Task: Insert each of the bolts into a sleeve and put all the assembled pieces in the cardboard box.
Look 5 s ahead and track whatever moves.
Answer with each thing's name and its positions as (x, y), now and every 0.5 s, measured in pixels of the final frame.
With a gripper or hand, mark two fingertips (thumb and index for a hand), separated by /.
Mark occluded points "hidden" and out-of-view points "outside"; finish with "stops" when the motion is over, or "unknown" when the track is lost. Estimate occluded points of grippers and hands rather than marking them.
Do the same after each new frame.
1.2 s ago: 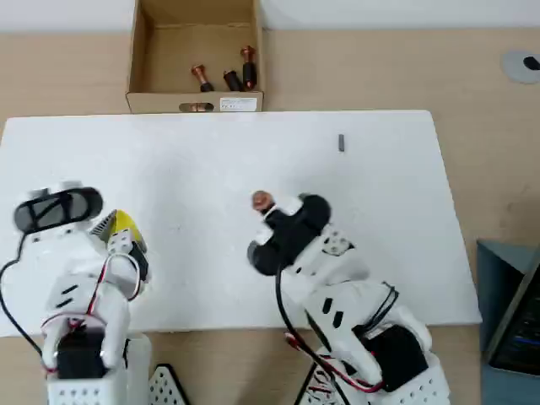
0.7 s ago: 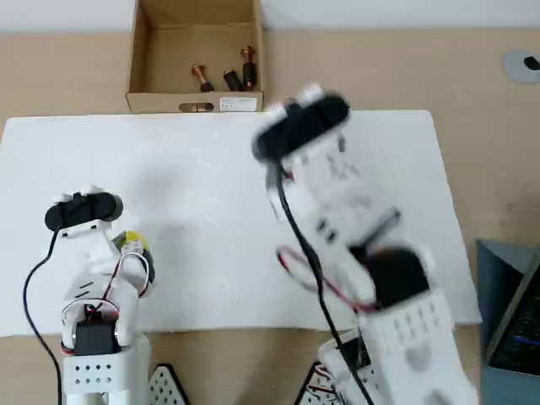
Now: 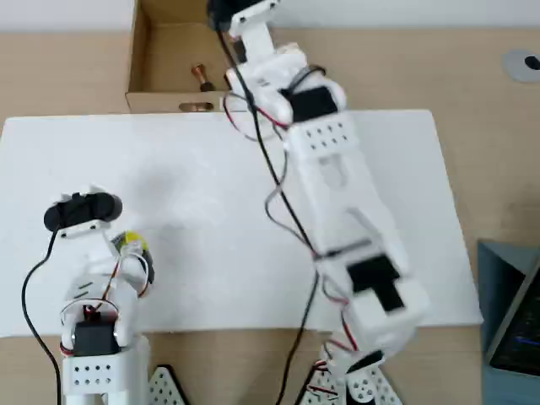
right gripper: (236, 47)/(249, 41) (222, 68)/(233, 62) (214, 85)/(226, 77) (210, 84)/(229, 74) (219, 77)/(241, 65) (236, 67)/(257, 56) (276, 59)/(298, 50) (326, 111)/(347, 103) (342, 194)/(359, 187) (332, 225)/(343, 220) (322, 239)/(332, 235)

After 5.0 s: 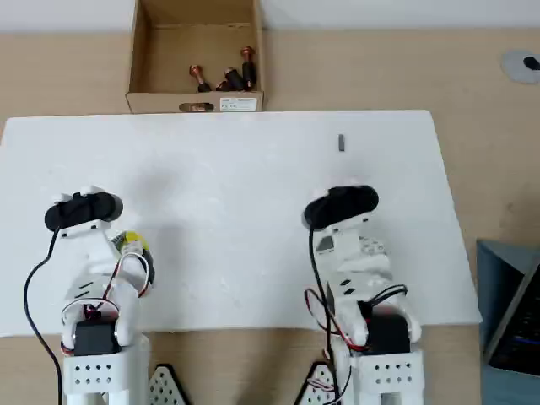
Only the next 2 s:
human hand: outside outside outside (516, 355)/(495, 385) (526, 377)/(508, 400)

